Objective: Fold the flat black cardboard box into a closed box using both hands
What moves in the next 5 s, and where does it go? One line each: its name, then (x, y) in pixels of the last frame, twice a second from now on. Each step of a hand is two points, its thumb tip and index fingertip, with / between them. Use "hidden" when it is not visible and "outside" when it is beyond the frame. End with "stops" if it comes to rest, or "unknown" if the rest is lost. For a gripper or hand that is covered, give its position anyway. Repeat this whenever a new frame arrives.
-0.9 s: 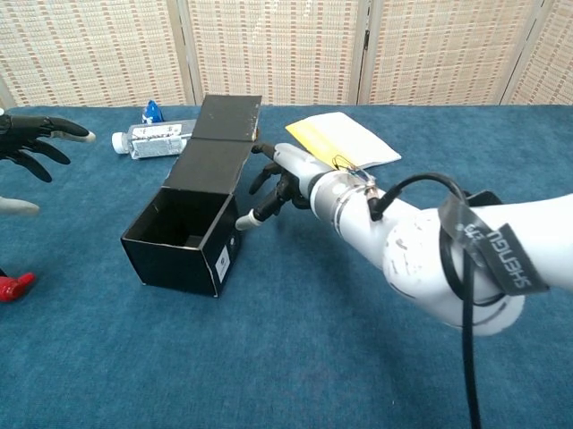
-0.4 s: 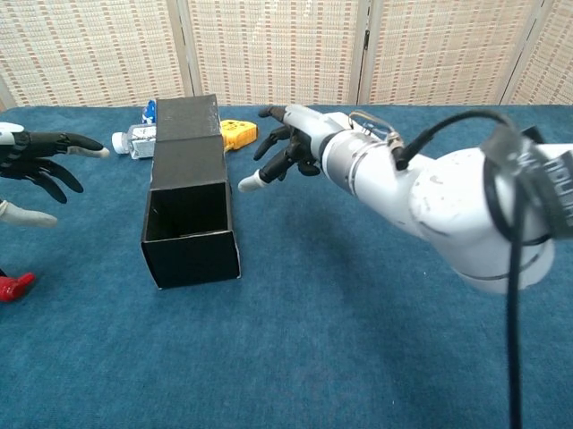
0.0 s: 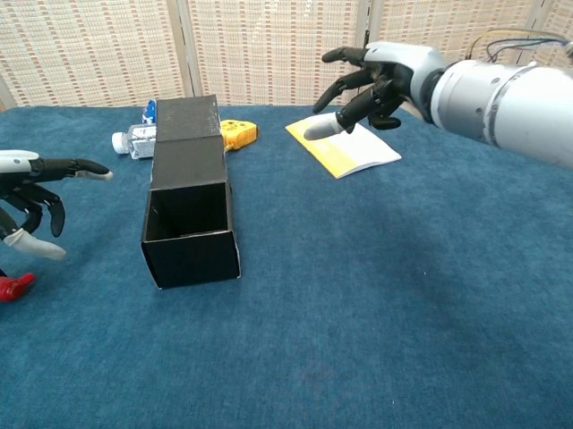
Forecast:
black cardboard box: (190, 200) (190, 200) (190, 200) (192, 197) (195, 184) (201, 171) (229, 175) (212, 163) (209, 210) (220, 230) (211, 232)
left robot hand: (64, 255)/(108, 171) (112, 272)/(140, 193) (148, 266)/(156, 191) (168, 262)/(164, 192) (175, 239)/(165, 183) (162, 238)/(164, 164) (181, 253)/(190, 164) (177, 243)/(187, 162) (170, 236)/(185, 159) (184, 236)/(188, 168) (175, 257)/(176, 186)
right robot hand: (306, 135)/(323, 59) (328, 126)/(345, 48) (337, 126)/(354, 47) (348, 127)/(365, 50) (348, 135)/(365, 70) (314, 113)/(317, 128) (275, 58)/(257, 95) (241, 60)/(225, 80) (230, 101)/(201, 82) (196, 184)/(178, 121) (202, 216)/(167, 144)

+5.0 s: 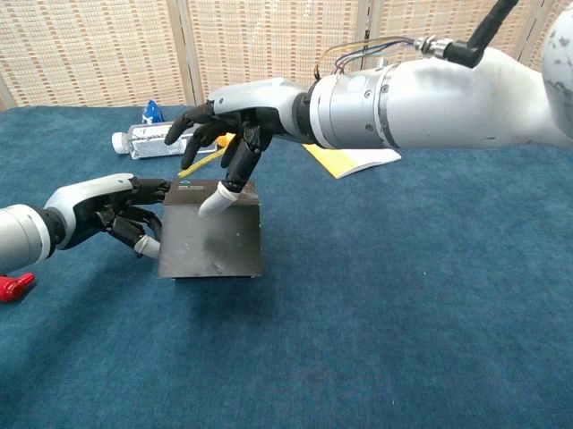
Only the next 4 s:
black cardboard box: (211, 231) (204, 249) (210, 256) (210, 256) (210, 249) (210, 240) (208, 236) stops
left robot hand: (176, 256)/(176, 186) (167, 268)/(176, 191) (170, 274)/(184, 190) (117, 257)/(143, 174) (90, 241)/(116, 157) (75, 243)/(105, 157) (70, 233)/(98, 146) (63, 214)/(88, 126) outside
right robot hand: (201, 214)/(167, 142) (212, 246)/(174, 176) (219, 256)/(181, 189) (226, 262)/(180, 200) (236, 257)/(188, 209) (235, 248)/(197, 214) (233, 226)/(204, 198) (357, 149)/(333, 118) (531, 105)/(516, 79)

